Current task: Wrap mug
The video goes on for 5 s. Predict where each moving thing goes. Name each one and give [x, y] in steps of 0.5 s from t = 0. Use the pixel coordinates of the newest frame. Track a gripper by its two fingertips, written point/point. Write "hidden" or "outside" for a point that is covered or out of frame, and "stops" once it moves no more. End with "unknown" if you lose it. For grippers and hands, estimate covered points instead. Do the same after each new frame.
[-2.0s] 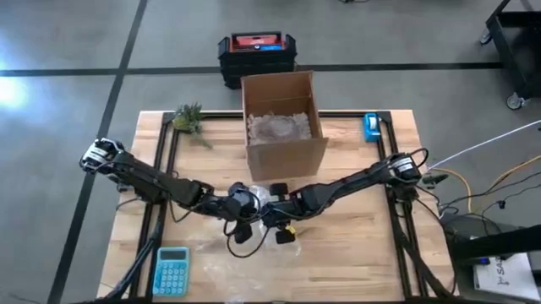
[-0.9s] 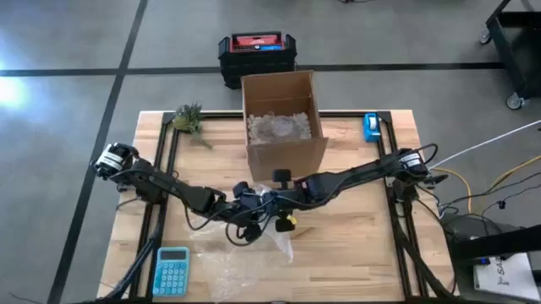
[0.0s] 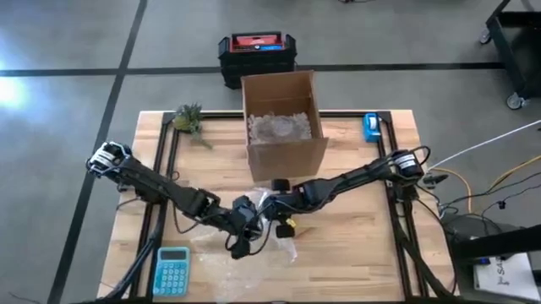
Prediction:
clear bubble wrap sheet: [244, 242] [242, 242] [241, 243] [241, 243] [239, 241] [238, 242] [236, 239] stops
left gripper: [256, 231]/[256, 219] [258, 215]/[257, 209] [257, 215]/[255, 208] stops
right gripper: [264, 215]/[263, 210] [264, 215]/[263, 210] [262, 215]/[261, 211] [260, 216]/[260, 211] [261, 215]/[260, 204] [260, 215]/[258, 209] [256, 214]/[255, 208] [253, 213]/[252, 208] [256, 211]/[255, 204] [258, 211]/[257, 201] [255, 215]/[254, 205]

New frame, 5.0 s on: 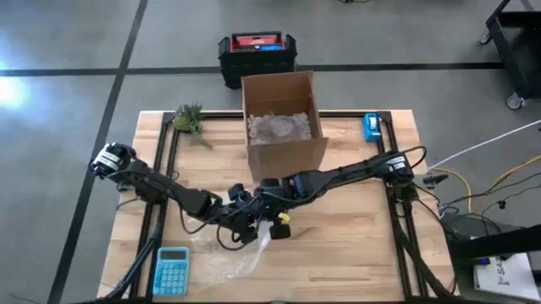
clear bubble wrap sheet: [233, 236] [232, 236] [233, 236] [235, 235] [235, 234] [235, 217] [235, 213] stops
left gripper: [254, 216]/[253, 211] [249, 218]/[247, 213] [248, 217]/[247, 212] [249, 214]/[247, 209] [240, 214]/[238, 209] [234, 214]/[232, 210] [232, 214]/[231, 210] [226, 213]/[223, 206] [216, 213]/[213, 202] [205, 215]/[204, 198] [215, 207]/[214, 203]
right gripper: [255, 215]/[254, 205] [251, 212]/[250, 207] [252, 211]/[251, 206] [258, 211]/[257, 203] [261, 219]/[259, 211] [256, 215]/[255, 209] [262, 210]/[261, 201] [293, 209]/[293, 195] [310, 210]/[311, 195] [310, 214]/[313, 198] [298, 222]/[297, 208]

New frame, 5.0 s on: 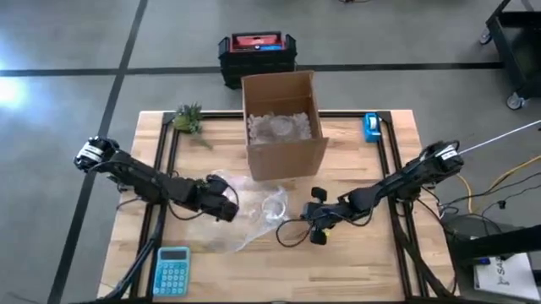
clear bubble wrap sheet: [238, 212] [257, 209] [261, 214] [260, 215] [260, 216] [263, 215] [267, 214] [272, 211] [272, 208] stops
left gripper: [215, 207]/[214, 203] [253, 205]/[251, 201] [272, 209]/[270, 205] [272, 209]/[270, 205] [268, 211]/[265, 198] [245, 218]/[241, 205] [249, 235]/[247, 224] [267, 222]/[265, 218] [274, 214]/[272, 209] [272, 215]/[270, 209] [266, 221]/[265, 209]
right gripper: [298, 222]/[297, 208] [292, 222]/[291, 207] [291, 222]/[290, 207] [276, 214]/[276, 200] [274, 211]/[274, 206] [274, 211]/[274, 206] [274, 211]/[274, 206] [274, 211]/[274, 206] [276, 212]/[276, 205] [277, 217]/[277, 205] [271, 212]/[271, 207]

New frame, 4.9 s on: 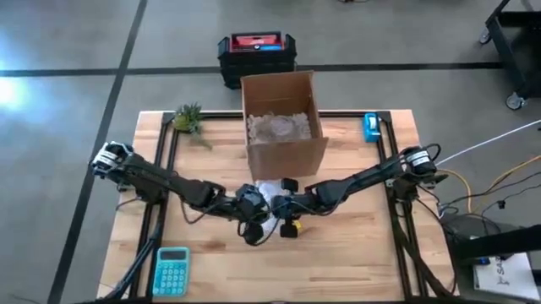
clear bubble wrap sheet: [270, 206] [270, 205] [271, 204] [273, 203] [272, 202] [272, 204] [273, 208] [273, 212] [273, 218] [272, 223] [271, 225]
white mug: [273, 206] [273, 206] [273, 206] [273, 206] [273, 206] [273, 207] [273, 211] [273, 214] [273, 218] [272, 222] [271, 224]
left gripper: [265, 220]/[264, 207] [270, 227]/[269, 217] [271, 220]/[269, 214] [271, 214]/[269, 210] [271, 215]/[270, 210] [271, 216]/[270, 211] [271, 220]/[270, 215] stops
right gripper: [271, 212]/[271, 207] [270, 211]/[270, 206] [270, 211]/[270, 206] [277, 207]/[277, 195] [280, 200]/[281, 187] [277, 199]/[279, 192] [280, 205]/[281, 200] [279, 207]/[280, 199] [277, 214]/[278, 207] [276, 220]/[277, 214] [274, 220]/[274, 215]

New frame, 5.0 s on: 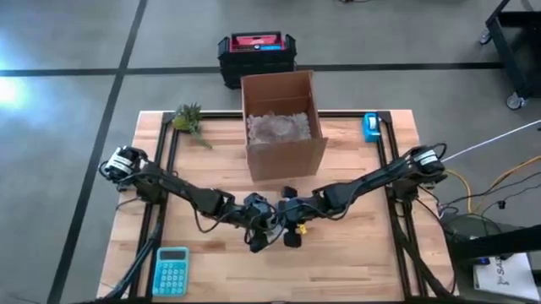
left gripper: [272, 222]/[271, 217] [262, 225]/[260, 212] [271, 228]/[270, 217] [273, 225]/[272, 220] [274, 225]/[272, 220] [273, 225]/[272, 220] [273, 225]/[271, 220] [269, 226]/[268, 214] [272, 226]/[270, 216] [272, 225]/[270, 218] [260, 224]/[257, 215]
right gripper: [274, 220]/[274, 215] [272, 220]/[272, 215] [273, 221]/[273, 216] [280, 221]/[279, 210] [285, 223]/[283, 210] [278, 227]/[276, 215] [270, 229]/[270, 224] stops

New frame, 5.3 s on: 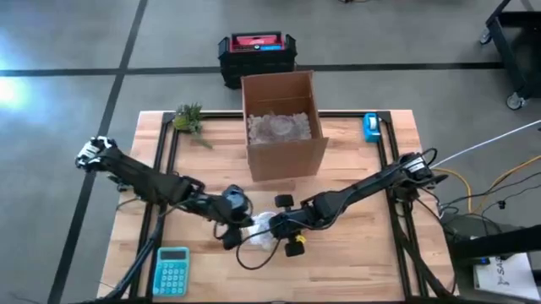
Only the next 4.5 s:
left gripper: [253, 224]/[249, 214] [257, 229]/[254, 218] [261, 234]/[260, 223] [263, 234]/[262, 225] [265, 233]/[263, 225] [264, 229]/[262, 220] [266, 227]/[263, 219] [267, 226]/[264, 219] [264, 227]/[261, 220] [261, 228]/[259, 221]

